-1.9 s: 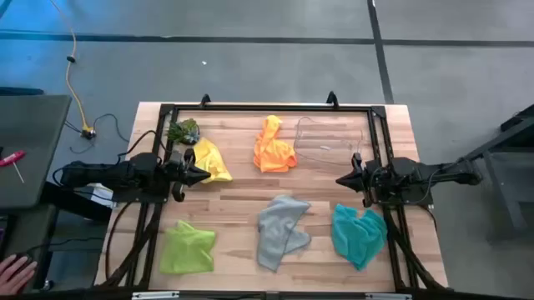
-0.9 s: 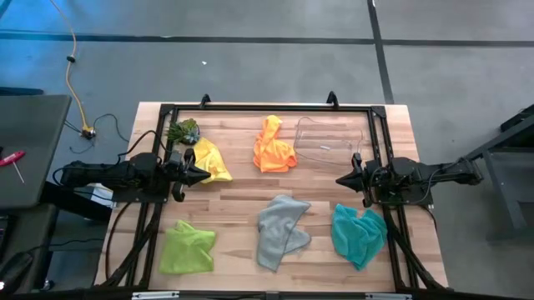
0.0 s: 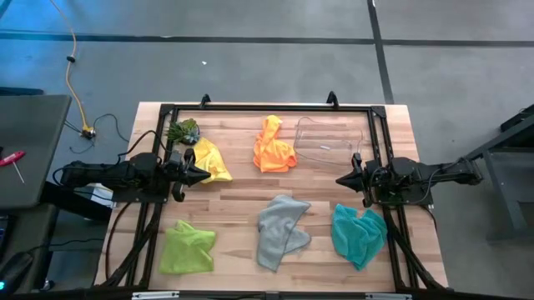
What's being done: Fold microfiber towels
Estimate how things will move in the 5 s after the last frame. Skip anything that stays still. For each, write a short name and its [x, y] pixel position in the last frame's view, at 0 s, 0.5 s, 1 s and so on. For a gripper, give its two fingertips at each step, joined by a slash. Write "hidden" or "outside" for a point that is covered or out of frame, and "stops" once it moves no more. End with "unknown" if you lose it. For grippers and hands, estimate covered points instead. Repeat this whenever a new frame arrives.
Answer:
gray microfiber towel: [280, 230] [280, 230] [280, 230] [280, 230] [280, 230] [280, 230] [280, 230] [280, 230] [280, 232] [305, 224] [310, 226]
robot's left gripper: [211, 176]/[211, 176] [211, 176]/[211, 176] [211, 176]/[211, 176] [211, 176]/[211, 176] [211, 176]/[211, 176] [207, 170]/[207, 170] [207, 165]/[207, 165] [213, 169]/[213, 169] [217, 165]/[217, 165] [253, 166]/[253, 171] [295, 171]/[291, 186]
robot's right gripper: [336, 182]/[336, 182] [336, 182]/[336, 182] [337, 180]/[337, 180] [333, 174]/[332, 172] [311, 194]/[316, 186] [308, 201]/[317, 201] [300, 204]/[310, 207] [301, 204]/[306, 206] [304, 203]/[304, 203] [319, 199]/[319, 199] [313, 226]/[313, 226]

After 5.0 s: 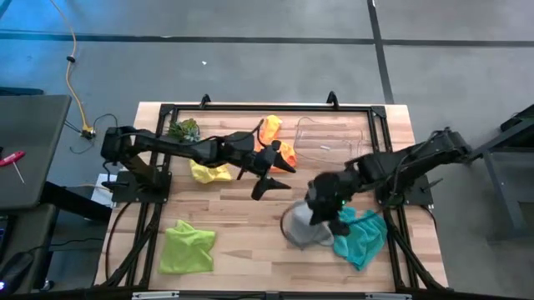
gray microfiber towel: [310, 226] [308, 227] [308, 227] [308, 226] [306, 220] [295, 200] [279, 188] [278, 200] [276, 203] stops
robot's left gripper: [295, 171]/[291, 186] [299, 196]/[292, 208] [316, 203]/[309, 214] [316, 206]/[312, 214] [314, 208]/[313, 208] [286, 164]/[286, 164] [247, 191]/[247, 191] [248, 224]/[248, 227] [244, 213]/[242, 227] [248, 222]/[244, 234] [246, 225]/[241, 238]
robot's right gripper: [313, 226]/[313, 226] [321, 247]/[321, 247] [315, 249]/[315, 249] [314, 249]/[314, 249] [315, 247]/[315, 247] [309, 215]/[309, 215] [305, 202]/[305, 202] [308, 207]/[308, 207] stops

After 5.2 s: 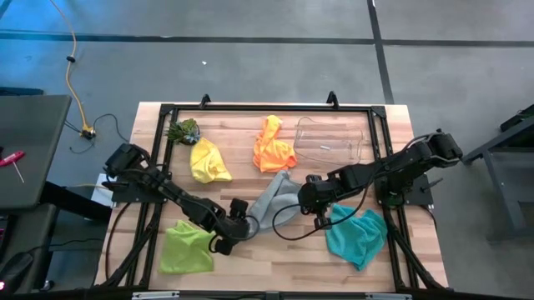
gray microfiber towel: [275, 203] [275, 203] [273, 197] [270, 182] [272, 178] [274, 196] [275, 210] [275, 215] [278, 209] stops
robot's left gripper: [246, 224]/[242, 236] [243, 226]/[242, 229] [230, 205]/[230, 205] [220, 154]/[220, 154] [223, 168]/[223, 168] [229, 215]/[229, 215] [225, 243]/[225, 243] [227, 232]/[227, 232] [239, 194]/[239, 194] [237, 191]/[237, 191] [239, 188]/[239, 188]
robot's right gripper: [306, 210]/[306, 210] [306, 210]/[306, 210] [314, 195]/[314, 195] [317, 159]/[317, 159] [318, 174]/[318, 174] [318, 211]/[318, 211] [323, 240]/[323, 240] [320, 230]/[320, 230] [316, 204]/[316, 204] [319, 198]/[319, 198] [319, 197]/[319, 197]

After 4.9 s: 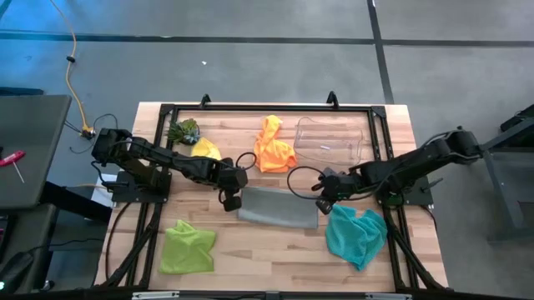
robot's left gripper: [239, 188]/[239, 188] [238, 182]/[239, 186] [231, 170]/[233, 178] [246, 186]/[247, 195] [250, 191]/[251, 199] [248, 189]/[250, 197] [253, 192]/[253, 195] [257, 199]/[257, 199] [252, 195]/[252, 195] [251, 191]/[251, 191] [253, 206]/[253, 206]
robot's right gripper: [319, 198]/[319, 198] [318, 196]/[319, 196] [324, 191]/[333, 183] [312, 205]/[316, 199] [306, 217]/[306, 216] [311, 225]/[311, 225] [311, 225]/[311, 225] [312, 227]/[312, 227] [312, 225]/[312, 225] [319, 208]/[319, 208] [319, 211]/[319, 211]

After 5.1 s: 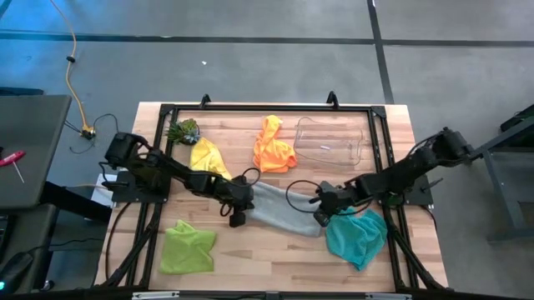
robot's left gripper: [253, 208]/[253, 208] [250, 210]/[250, 210] [247, 212]/[247, 212] [249, 199]/[249, 199] [248, 184]/[248, 184] [248, 180]/[248, 180] [248, 172]/[248, 172] [248, 175]/[248, 175] [249, 174]/[249, 174] [248, 176]/[248, 176] [256, 199]/[256, 199]
robot's right gripper: [316, 212]/[316, 212] [314, 204]/[314, 204] [315, 197]/[315, 197] [322, 194]/[323, 194] [313, 201]/[324, 199] [308, 200]/[319, 201] [309, 202]/[318, 203] [308, 205]/[316, 207] [315, 203]/[316, 203] [321, 195]/[321, 195] [304, 194]/[304, 194]

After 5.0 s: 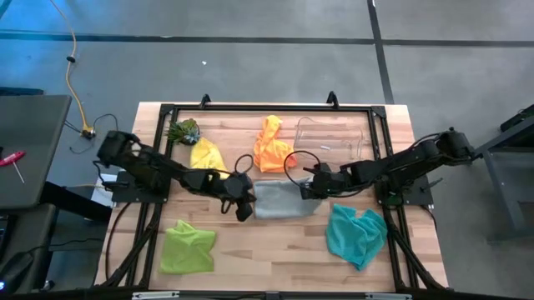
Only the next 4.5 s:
gray microfiber towel: [286, 199] [280, 200] [273, 201] [268, 201] [266, 201] [264, 201] [261, 200] stops
robot's left gripper: [256, 199]/[256, 199] [261, 204]/[261, 204] [248, 200]/[248, 200] [244, 201]/[244, 201] [231, 194]/[231, 194] [231, 197]/[231, 197] [231, 197]/[231, 197] [231, 197]/[231, 197] [228, 192]/[228, 192] [242, 188]/[242, 189]
robot's right gripper: [304, 194]/[304, 194] [291, 197]/[291, 197] [281, 200]/[281, 200] [277, 199]/[277, 199] [276, 199]/[276, 199] [273, 198]/[273, 198] [258, 201]/[258, 201] [250, 196]/[255, 194] [260, 194]/[266, 187] [296, 194]/[302, 184]

